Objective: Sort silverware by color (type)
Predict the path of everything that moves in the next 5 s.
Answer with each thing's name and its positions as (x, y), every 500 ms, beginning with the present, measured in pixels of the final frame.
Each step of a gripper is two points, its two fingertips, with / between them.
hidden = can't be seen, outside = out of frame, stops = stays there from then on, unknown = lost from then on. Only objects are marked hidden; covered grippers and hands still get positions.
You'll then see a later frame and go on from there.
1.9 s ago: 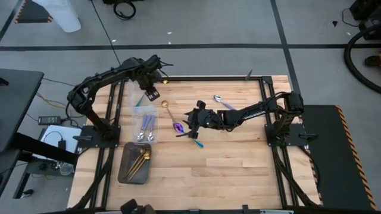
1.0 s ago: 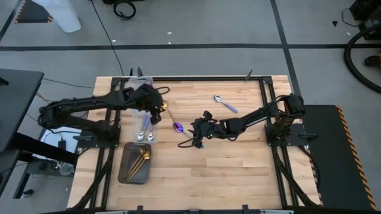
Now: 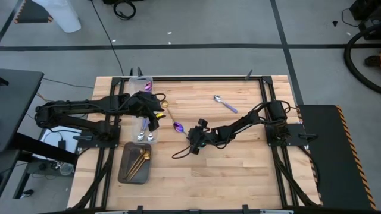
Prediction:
iridescent purple and teal spoon: (186, 134) (187, 131) (187, 128) (186, 119) (182, 109) (180, 105) (179, 104) (177, 103) (170, 97) (156, 85) hidden
robot's left gripper: (164, 111)/(165, 116) (162, 112)/(163, 117) (162, 112)/(163, 117) (163, 112)/(164, 117) (174, 101)/(176, 106) (179, 100)/(179, 106) (183, 99)/(183, 104) (183, 101)/(183, 101) (179, 101)/(179, 101) (166, 84)/(166, 84) (150, 77)/(150, 77)
robot's right gripper: (188, 138)/(190, 132) (190, 136)/(190, 135) (191, 130)/(191, 129) (193, 117)/(194, 117) (186, 106)/(187, 106) (183, 106)/(184, 105) (183, 104)/(184, 103) (183, 108)/(184, 105) (182, 119)/(185, 112) stops

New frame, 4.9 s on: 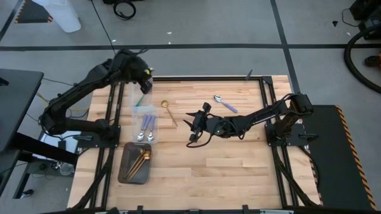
robot's left gripper: (152, 77)/(152, 77) (147, 85)/(147, 85) (144, 90)/(145, 90) (140, 93)/(141, 93) (140, 93)/(141, 94) (136, 92)/(139, 94) (134, 80)/(137, 83) (137, 82)/(139, 85) (140, 81)/(142, 83) (144, 83)/(145, 85) (142, 85)/(143, 86)

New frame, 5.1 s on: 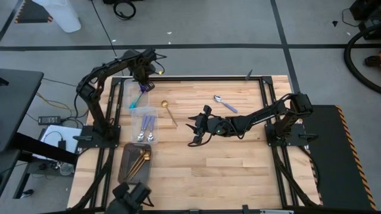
silver spoon with lavender handle: (225, 104) (225, 104) (225, 104) (225, 104) (225, 104) (219, 104) (211, 105) (200, 108) (197, 108) stops
robot's left gripper: (142, 84)/(144, 86) (160, 89)/(161, 91) (163, 98)/(164, 100) (161, 105)/(162, 108) (163, 110)/(164, 112) (163, 112)/(163, 114) (167, 106)/(168, 113) (184, 111)/(182, 118) (195, 109)/(193, 115) (197, 104)/(195, 107) (194, 103)/(194, 104)
robot's right gripper: (186, 124)/(188, 118) (203, 114)/(206, 109) (212, 108)/(215, 104) (222, 105)/(228, 101) (227, 108)/(231, 105) (226, 110)/(227, 109) (214, 109)/(216, 108) (204, 113)/(205, 111) (201, 114)/(201, 112) stops

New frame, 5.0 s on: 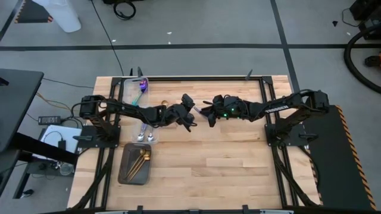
silver spoon with lavender handle: (196, 109) (183, 110) (173, 114) (162, 117) (156, 120) (157, 118) (146, 119) (144, 125) (143, 128) stops
robot's left gripper: (194, 103)/(194, 104) (178, 106)/(178, 106) (167, 114)/(167, 114) (159, 121)/(159, 122) (155, 125)/(155, 126) (156, 125)/(156, 125) (142, 125)/(142, 126) (138, 127)/(140, 127) (141, 122)/(144, 125) stops
robot's right gripper: (200, 112)/(201, 110) (201, 110)/(203, 106) (202, 108)/(204, 105) (201, 101)/(204, 97) (199, 99)/(201, 95) (198, 101)/(201, 97) (198, 101)/(201, 97) (198, 102)/(200, 98) (181, 111)/(182, 107) (170, 115)/(172, 110) (168, 113)/(172, 106)

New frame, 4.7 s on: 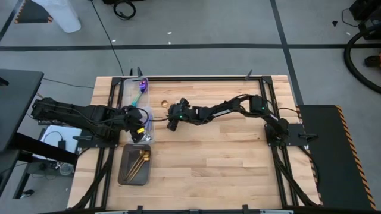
gold spoon: (169, 112) (169, 113) (169, 115) (171, 118) (172, 118) (170, 116) (167, 118) stops
robot's left gripper: (142, 123)/(145, 127) (142, 125)/(144, 129) (143, 128)/(144, 133) (151, 124)/(151, 129) (155, 121)/(156, 129) (157, 120)/(157, 127) (167, 115)/(167, 121) (168, 116)/(168, 117) (168, 117)/(168, 117) (168, 114)/(168, 120) (167, 115)/(168, 116)
robot's right gripper: (167, 115)/(170, 110) (170, 112)/(173, 108) (173, 113)/(173, 112) (174, 116)/(175, 115) (175, 120)/(175, 119) (175, 121)/(175, 120) (171, 120)/(171, 119) (170, 118)/(171, 117) (170, 119)/(170, 119) stops

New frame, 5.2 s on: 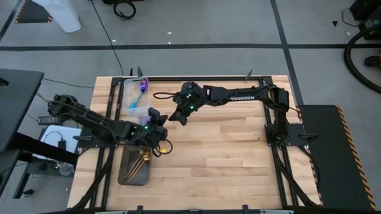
gold spoon: (164, 120) (162, 122) (159, 126) (153, 135) (148, 143) (143, 151) (138, 159) (135, 164) (134, 167) stops
robot's left gripper: (167, 116)/(167, 117) (165, 118)/(165, 119) (157, 128)/(157, 129) (152, 141)/(153, 141) (145, 160)/(145, 161) (136, 172)/(137, 172) (134, 170)/(135, 171) (132, 171)/(134, 172) (133, 166)/(135, 169) (147, 146)/(149, 150) (156, 127)/(158, 131)
robot's right gripper: (169, 121)/(170, 120) (174, 108)/(175, 106) (180, 101)/(181, 97) (177, 108)/(178, 103) (173, 102)/(174, 97) (173, 104)/(174, 99) (173, 111)/(173, 105) (172, 118)/(172, 113) (172, 117)/(172, 111) (175, 115)/(175, 110) (191, 109)/(192, 104)

